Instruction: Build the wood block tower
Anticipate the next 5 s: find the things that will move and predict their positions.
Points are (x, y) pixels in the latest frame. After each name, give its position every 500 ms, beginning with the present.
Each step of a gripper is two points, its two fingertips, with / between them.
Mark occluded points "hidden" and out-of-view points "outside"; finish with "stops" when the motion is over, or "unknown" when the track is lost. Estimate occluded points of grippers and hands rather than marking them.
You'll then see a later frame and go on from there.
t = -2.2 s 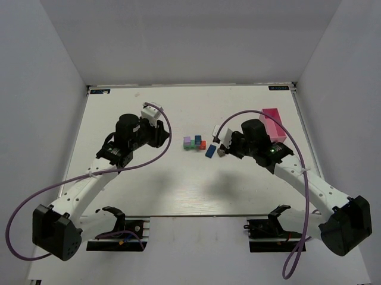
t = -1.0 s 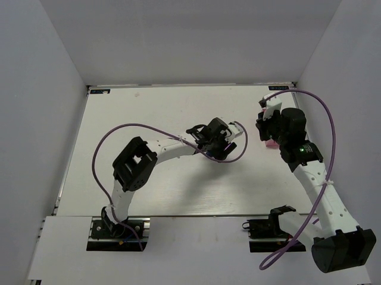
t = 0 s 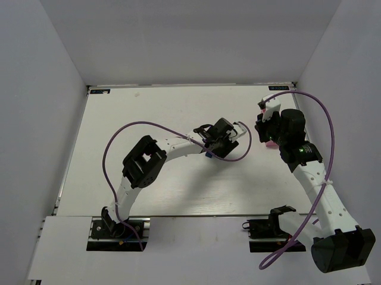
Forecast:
robot's left gripper: (219, 147)/(226, 155) (220, 147)/(225, 155) (220, 149)/(224, 154) (225, 138)/(229, 143) (196, 122)/(201, 128) (183, 121)/(186, 126) (187, 132)/(189, 137) (187, 133)/(188, 138) stops
robot's right gripper: (256, 126)/(256, 126) (256, 126)/(256, 126) (256, 126)/(256, 126) (256, 126)/(257, 126) (254, 127)/(254, 127) (251, 128)/(252, 127) (249, 128)/(250, 128) stops

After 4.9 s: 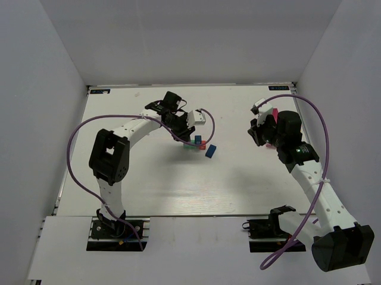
robot's left gripper: (187, 135)/(188, 141) (188, 135)/(189, 141) (188, 134)/(189, 140) (188, 134)/(189, 140) (188, 134)/(189, 140) (188, 135)/(189, 140) (188, 135)/(189, 141) (188, 134)/(189, 141) (185, 131)/(187, 147) (173, 123)/(180, 140) (150, 130)/(167, 140)
robot's right gripper: (249, 130)/(249, 130) (249, 130)/(249, 130) (249, 130)/(249, 130) (249, 130)/(249, 130) (249, 130)/(249, 130) (249, 130)/(249, 130) (249, 130)/(249, 130) (249, 130)/(249, 130) (249, 130)/(249, 130) (233, 148)/(240, 138) (219, 150)/(219, 148)

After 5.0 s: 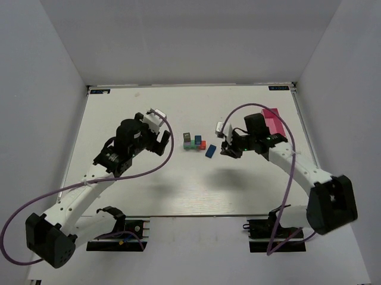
robot's right gripper: (220, 152)/(221, 149) (212, 143)/(213, 141) (208, 137)/(209, 136) (206, 138)/(208, 137) (205, 139)/(206, 137) (207, 137)/(210, 134) (220, 154)/(222, 140) (218, 153)/(214, 140) (217, 153)/(211, 142) stops

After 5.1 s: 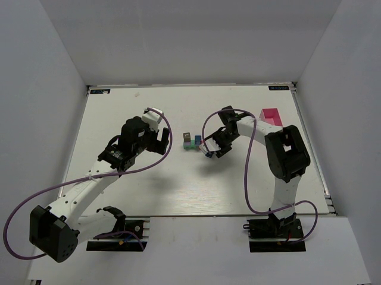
dark blue rectangular block: (211, 151) (211, 151) (209, 153) (211, 160) (212, 165) (206, 152) (200, 139) (194, 135) stops
robot's right gripper: (217, 153)/(211, 144) (215, 152)/(208, 144) (215, 153)/(209, 147) (217, 159)/(213, 154) (216, 166)/(213, 161) (215, 163)/(214, 157) (203, 143)/(204, 137) (197, 139)/(198, 134) stops

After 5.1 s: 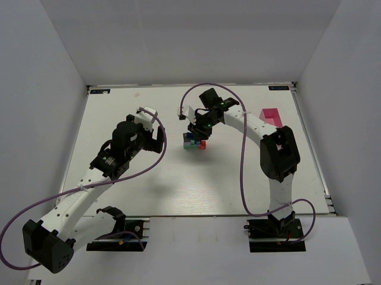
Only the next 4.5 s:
robot's left gripper: (145, 128)/(164, 136) (145, 128)/(164, 136) (145, 128)/(164, 136) (145, 128)/(164, 136) (145, 128)/(164, 136) (145, 128)/(164, 136) (145, 128)/(164, 136) (145, 128)/(164, 136) (154, 132)/(171, 142) (157, 138)/(172, 152)
robot's right gripper: (195, 140)/(196, 135) (195, 140)/(196, 135) (195, 140)/(196, 135) (195, 140)/(196, 135) (195, 140)/(196, 134) (195, 141)/(196, 134) (196, 141)/(197, 132) (197, 139)/(200, 122) (222, 135)/(235, 121) (234, 149)/(249, 136)

